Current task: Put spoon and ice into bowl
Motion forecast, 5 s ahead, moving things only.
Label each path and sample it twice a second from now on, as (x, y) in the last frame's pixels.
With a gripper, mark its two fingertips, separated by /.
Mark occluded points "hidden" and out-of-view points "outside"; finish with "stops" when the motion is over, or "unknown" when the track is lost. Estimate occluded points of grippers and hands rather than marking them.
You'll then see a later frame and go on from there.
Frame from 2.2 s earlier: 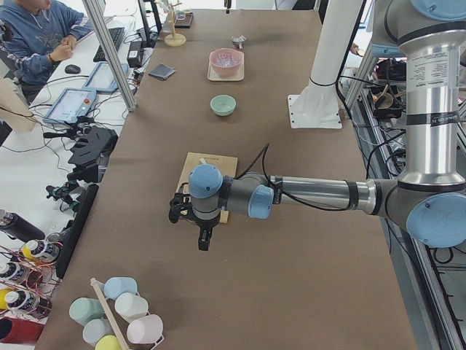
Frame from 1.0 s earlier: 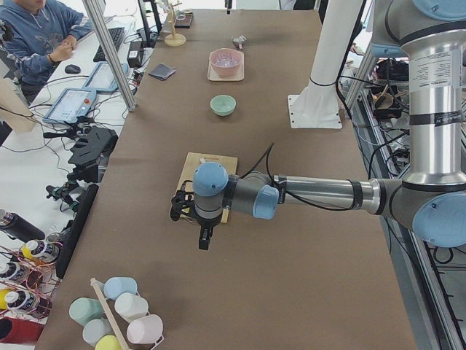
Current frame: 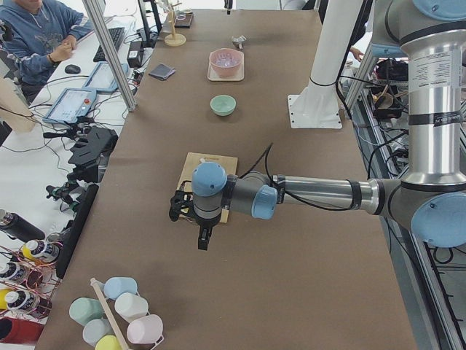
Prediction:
clear ice cube: (227, 61) (227, 61) (227, 61) (227, 61) (227, 61) hidden hidden hidden hidden (225, 61) (222, 77)
robot's left gripper: (205, 245)/(210, 220) (200, 240)/(207, 215) (194, 220)/(200, 197) (194, 195)/(200, 175) (193, 185)/(199, 167) (191, 184)/(197, 166) (191, 184)/(197, 167) (191, 185)/(197, 167) (191, 185)/(197, 167) (191, 181)/(197, 165) (198, 171)/(206, 157)
robot's right gripper: (229, 14)/(226, 8) (228, 14)/(225, 9) (227, 21)/(223, 17) (229, 43)/(225, 38) (228, 58)/(225, 51) (230, 64)/(227, 58) (231, 66)/(228, 61) (230, 66)/(228, 62) (229, 64)/(228, 62) (225, 60)/(224, 58) (225, 77)/(224, 74)

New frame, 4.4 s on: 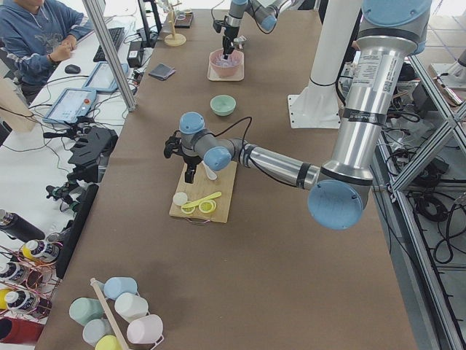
white spoon: (209, 171) (209, 171) (209, 171) (209, 171) (209, 171) (209, 171) (209, 171) (211, 169) (212, 157) (214, 127) (216, 108)
clear ice cube: (226, 58) (223, 74) (220, 89) (222, 97) (224, 105) (224, 106) (224, 106) (224, 106) (224, 106) hidden hidden
robot's left gripper: (191, 182)/(197, 165) (197, 174)/(205, 160) (199, 165)/(209, 152) (202, 162)/(212, 150) (204, 162)/(215, 153) (197, 167)/(209, 160) (199, 170)/(209, 163) (205, 168)/(207, 166) (206, 159)/(208, 157) (207, 126)/(209, 124) (215, 103)/(216, 101)
robot's right gripper: (226, 59)/(225, 57) (225, 73)/(224, 70) (222, 90)/(222, 88) (223, 99)/(223, 96) (223, 99)/(222, 92) (228, 92)/(226, 84) (228, 89)/(226, 82) (226, 87)/(225, 80) (222, 78)/(221, 71) (217, 52)/(214, 46) (217, 38)/(214, 32)

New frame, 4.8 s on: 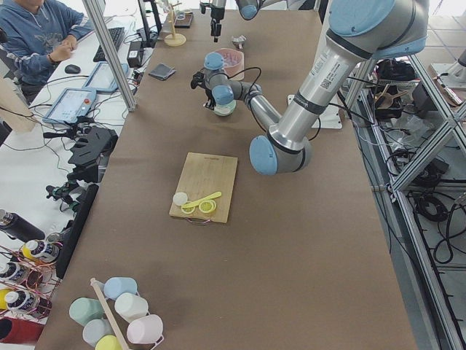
robot's left gripper: (212, 109)/(214, 107) (215, 99)/(216, 97) (210, 106)/(214, 96) (190, 136)/(198, 123) (178, 172)/(187, 155) (186, 216)/(196, 194) (194, 240)/(202, 216) (193, 242)/(201, 217) (193, 240)/(201, 216) (189, 236)/(198, 212) (188, 235)/(196, 211)
robot's right gripper: (216, 42)/(213, 36) (218, 36)/(215, 30) (220, 35)/(217, 29) (219, 30)/(217, 24) (219, 21)/(216, 15) (221, 15)/(218, 9) (223, 12)/(219, 6) stops

